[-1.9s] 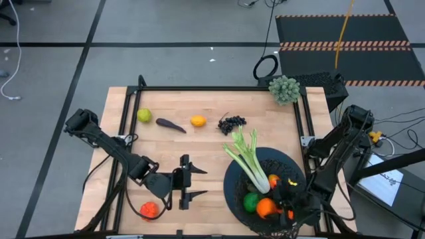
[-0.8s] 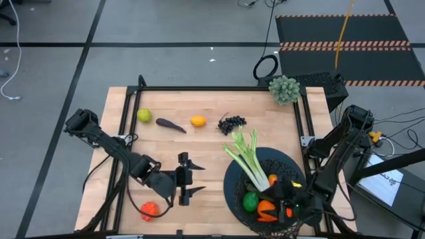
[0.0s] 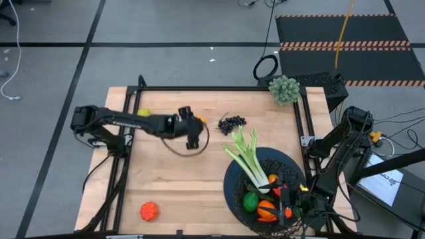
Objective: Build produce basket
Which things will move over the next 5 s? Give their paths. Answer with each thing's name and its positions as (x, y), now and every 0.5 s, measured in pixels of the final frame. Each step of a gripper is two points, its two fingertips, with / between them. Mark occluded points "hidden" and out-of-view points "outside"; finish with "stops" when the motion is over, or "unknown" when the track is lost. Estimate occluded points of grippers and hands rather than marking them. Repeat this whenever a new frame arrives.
yellow lemon: (198, 121) (198, 121) (198, 121) (199, 122) (198, 132) (198, 152) (207, 175) (229, 189) (241, 199) stops
robot's left gripper: (198, 119)/(200, 133) (195, 116)/(198, 129) (196, 111)/(199, 126) (196, 116)/(197, 126) (198, 123)/(201, 132) (193, 146)/(195, 159) (205, 167)/(205, 182) (228, 184)/(226, 199) (240, 192)/(237, 206) (243, 197)/(239, 211) (242, 197)/(238, 211)
robot's right gripper: (258, 207)/(258, 189) (255, 203)/(256, 185) (251, 199)/(251, 181) (252, 201)/(251, 182) (251, 202)/(251, 183) (251, 206)/(249, 186) (249, 205)/(248, 184) (249, 208)/(248, 189) (248, 214)/(245, 197) (244, 215)/(241, 197) (242, 215)/(239, 201)

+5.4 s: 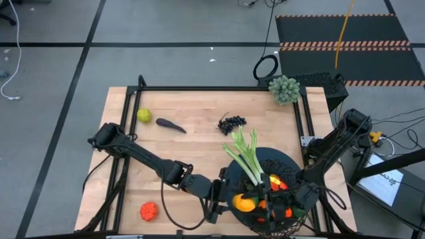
yellow lemon: (244, 202) (250, 207) (260, 200) (262, 194) (251, 191) (248, 188) stops
robot's left gripper: (242, 197)/(238, 211) (240, 192)/(237, 208) (223, 180)/(221, 199) (213, 183)/(212, 197) (215, 177)/(215, 191) (215, 178)/(215, 191) (212, 184)/(211, 198) (213, 183)/(212, 197) (206, 192)/(204, 206) (168, 211)/(166, 224) (153, 198)/(154, 217)
robot's right gripper: (245, 215)/(243, 201) (249, 218)/(246, 204) (259, 209)/(257, 193) (262, 203)/(260, 189) (246, 197)/(246, 184) (241, 196)/(242, 181) (248, 202)/(247, 187) (249, 189)/(249, 184) (251, 189)/(251, 186) (255, 199)/(254, 195) (255, 200)/(254, 196)

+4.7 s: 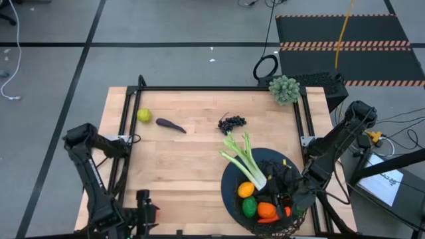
orange-red bell pepper: (149, 211) (146, 212) (143, 215) (139, 218) (136, 217) (142, 214) (164, 211) (201, 193) (220, 179) (232, 176) (240, 176)
robot's left gripper: (159, 210)/(159, 224) (148, 198)/(150, 217) (145, 200)/(148, 219) (137, 207)/(139, 227) (132, 210)/(135, 229) (137, 203)/(140, 218) (167, 203)/(167, 221) (206, 183)/(202, 206) (224, 168)/(221, 190) (235, 164)/(233, 183) (241, 168)/(240, 188)
robot's right gripper: (255, 200)/(254, 197) (255, 200)/(254, 196) (255, 201)/(254, 197) (255, 202)/(255, 198) (255, 202)/(255, 198) (255, 202)/(254, 198) (253, 203)/(252, 199) (244, 196)/(244, 189) (241, 198)/(243, 183) (239, 193)/(244, 177) (243, 189)/(249, 173)

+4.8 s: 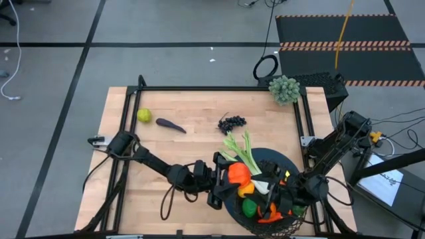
orange-red bell pepper: (239, 175) (240, 179) (240, 176) (234, 181) (227, 189) (221, 196) (218, 201) (216, 206) (218, 209) (220, 212) (237, 203)
robot's left gripper: (242, 168)/(241, 189) (242, 170)/(241, 191) (243, 166)/(243, 186) (241, 171)/(242, 193) (234, 172)/(233, 192) (224, 188)/(220, 206) (221, 196)/(217, 213) (220, 198)/(217, 216) (222, 200)/(218, 218) (222, 194)/(217, 215) (212, 172)/(211, 193)
robot's right gripper: (242, 191)/(247, 174) (245, 181)/(252, 166) (243, 186)/(249, 173) (248, 187)/(254, 173) (257, 198)/(261, 184) (234, 207)/(232, 190) (221, 214)/(214, 199) (219, 215)/(211, 201) (218, 214)/(212, 202) (222, 218)/(215, 206) (238, 211)/(235, 195)

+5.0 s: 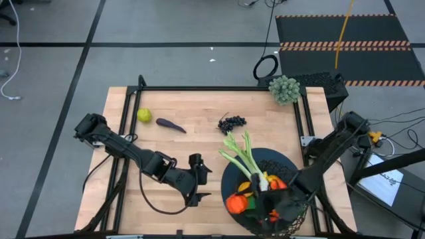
orange-red bell pepper: (237, 203) (257, 186) (267, 177) (269, 175) (271, 172) (272, 173) (271, 179) (271, 180) (272, 180) (272, 180) (272, 177)
robot's left gripper: (212, 172)/(211, 193) (212, 168)/(212, 189) (213, 168)/(213, 189) (213, 168)/(213, 189) (213, 168)/(213, 189) (213, 167)/(213, 188) (213, 167)/(213, 188) (211, 160)/(210, 180) (198, 133)/(200, 152) (191, 115)/(196, 133) (192, 115)/(196, 133)
robot's right gripper: (238, 211)/(235, 195) (260, 193)/(261, 178) (269, 178)/(274, 165) (268, 181)/(273, 165) (266, 192)/(267, 176) (272, 170)/(278, 158) (273, 171)/(276, 165) (274, 165)/(275, 162) (265, 174)/(265, 171) (265, 172)/(265, 171) (265, 164)/(265, 164)

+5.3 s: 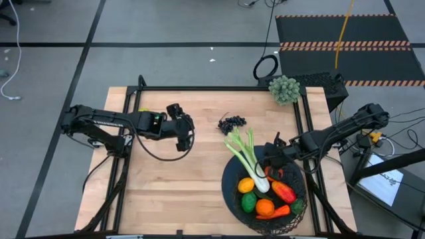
purple carrot: hidden hidden hidden (170, 125) (171, 125) (176, 123) (189, 125) (206, 127) (212, 145) (222, 158) (226, 155)
robot's left gripper: (189, 115)/(193, 133) (179, 119)/(182, 132) (171, 118)/(172, 128) (170, 116)/(170, 129) (169, 117)/(169, 127) (172, 120)/(172, 126) (181, 122)/(182, 128) (201, 125)/(202, 131) (212, 140)/(212, 147) (223, 151)/(222, 159) (227, 149)/(227, 157)
robot's right gripper: (264, 164)/(264, 164) (264, 168)/(264, 168) (266, 168)/(266, 167) (266, 168)/(266, 167) (266, 168)/(266, 167) (264, 168)/(264, 168) (253, 163)/(253, 162) (245, 149)/(245, 149) (229, 156)/(230, 151) (227, 158)/(228, 147) (228, 160)/(229, 148)

